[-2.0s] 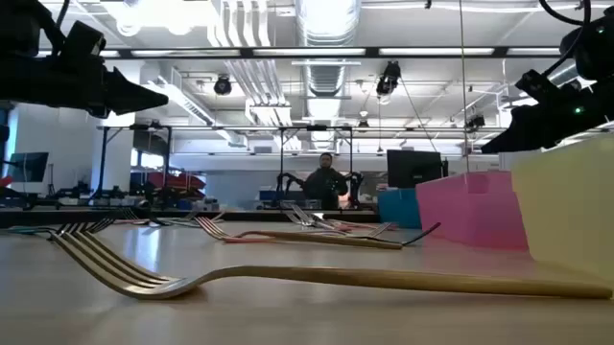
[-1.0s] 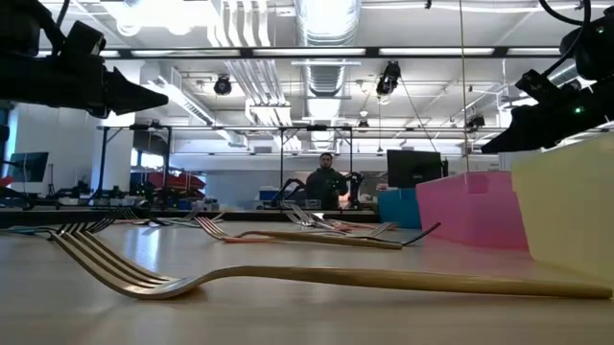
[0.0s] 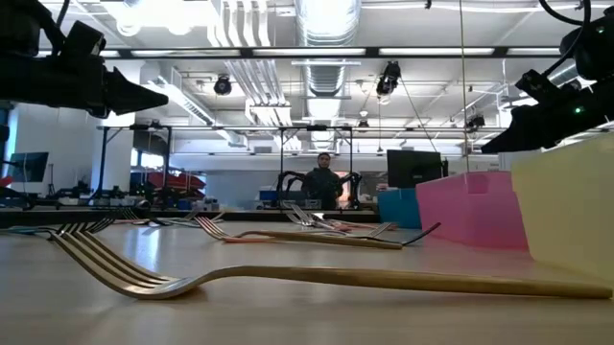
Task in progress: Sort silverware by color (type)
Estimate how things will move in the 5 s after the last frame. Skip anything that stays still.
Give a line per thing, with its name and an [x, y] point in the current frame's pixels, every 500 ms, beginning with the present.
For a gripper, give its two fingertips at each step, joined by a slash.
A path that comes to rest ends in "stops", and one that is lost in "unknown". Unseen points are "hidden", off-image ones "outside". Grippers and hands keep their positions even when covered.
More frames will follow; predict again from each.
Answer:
robot's right gripper: [487, 158]/[488, 157] [487, 158]/[488, 157] [487, 158]/[488, 157] [486, 150]/[487, 147] [466, 92]/[467, 96] [465, 81]/[466, 87] [428, 60]/[429, 66] [383, 129]/[387, 132] [361, 148]/[373, 153] [352, 183]/[361, 186] [349, 202]/[357, 204]

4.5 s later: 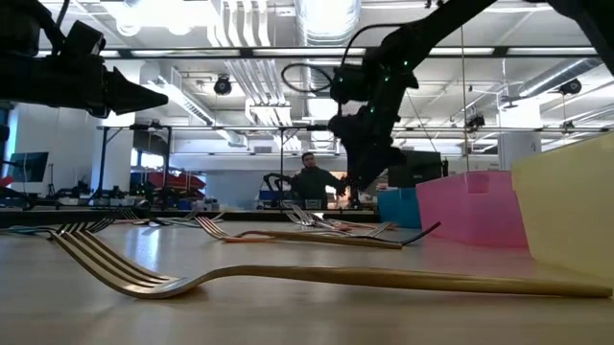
fork with pale pink handle: [335, 221] [335, 221] [335, 221] [338, 216] [357, 191] [375, 166] [400, 148] [444, 158] [444, 168] hidden hidden
robot's right gripper: [352, 183]/[361, 186] [349, 202]/[357, 204] [346, 216]/[353, 216] [340, 222]/[346, 221] [341, 222]/[341, 222] [336, 177]/[336, 177] [408, 141]/[408, 141] [435, 160]/[436, 159] [415, 156]/[420, 155] [333, 174]/[339, 174] [337, 208]/[345, 208]

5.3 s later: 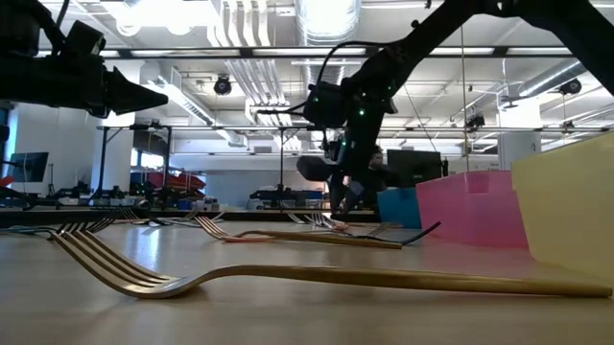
fork with coral red handle: [333, 223] [333, 223] [333, 223] [333, 223] [333, 223] [333, 223] [349, 197] [395, 160] [439, 143] hidden hidden
robot's right gripper: [336, 208]/[345, 208] [330, 207]/[339, 208] [329, 207]/[337, 208] [328, 205]/[336, 206] [331, 214]/[340, 214] [329, 224]/[334, 224] [332, 199]/[332, 199] [409, 146]/[409, 146] [442, 150]/[442, 150] [419, 151]/[425, 148] [352, 185]/[359, 185]

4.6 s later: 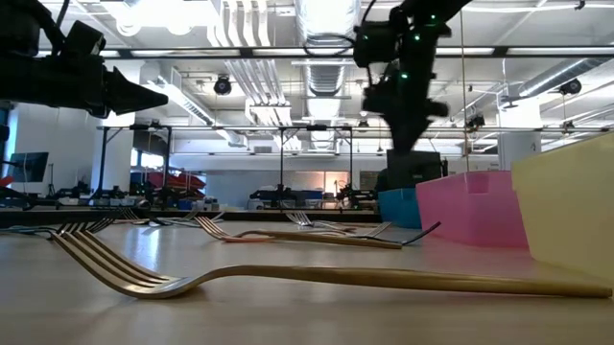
fork with pink handle: [324, 224] [324, 224] [324, 224] [324, 224] [324, 224] [324, 224] [327, 216] [343, 217] [356, 223] stops
robot's right gripper: [394, 152]/[401, 152] [353, 197]/[360, 197] [336, 214]/[343, 214] [328, 212]/[339, 212] [325, 212]/[335, 212] [325, 231]/[336, 231] [330, 225]/[331, 225] [348, 137]/[348, 137] [386, 114]/[386, 114] [364, 182]/[374, 181] [354, 220]/[363, 218]

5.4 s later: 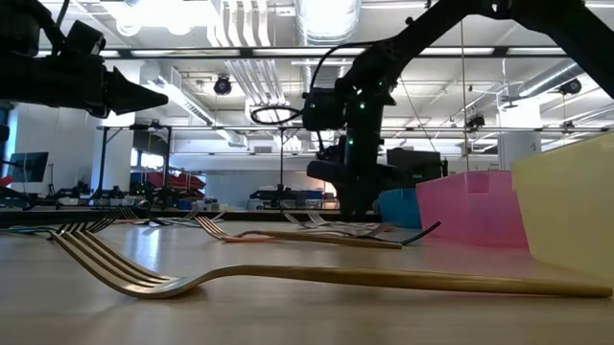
fork with pink handle: [350, 223] [350, 223] [350, 223] [345, 223] [344, 193] [415, 155] hidden hidden hidden hidden hidden
robot's right gripper: [349, 216]/[359, 215] [346, 212]/[357, 212] [347, 230]/[357, 228] [357, 251]/[358, 250] [342, 188]/[342, 188] [417, 147]/[417, 147] [462, 158]/[462, 158] [459, 161]/[462, 158] [410, 158]/[416, 160] [318, 112]/[325, 120] [322, 178]/[330, 184]

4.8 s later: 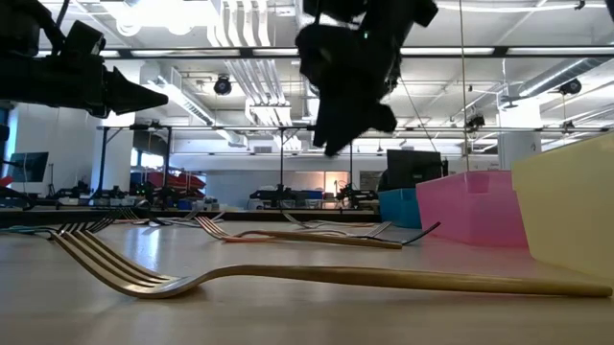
slim silver fork: [334, 234] [334, 234] [334, 234] [334, 234] [334, 234] [332, 231] [329, 224] [349, 183] [429, 147] [452, 161] hidden
robot's right gripper: [321, 149]/[329, 157] [321, 192]/[328, 196] [323, 225]/[327, 224] [326, 219]/[330, 218] [336, 241]/[339, 237] [337, 245]/[338, 243] [335, 236]/[335, 236] [343, 175]/[343, 175] [433, 141]/[433, 141] [463, 157]/[464, 157] [424, 147]/[427, 147]

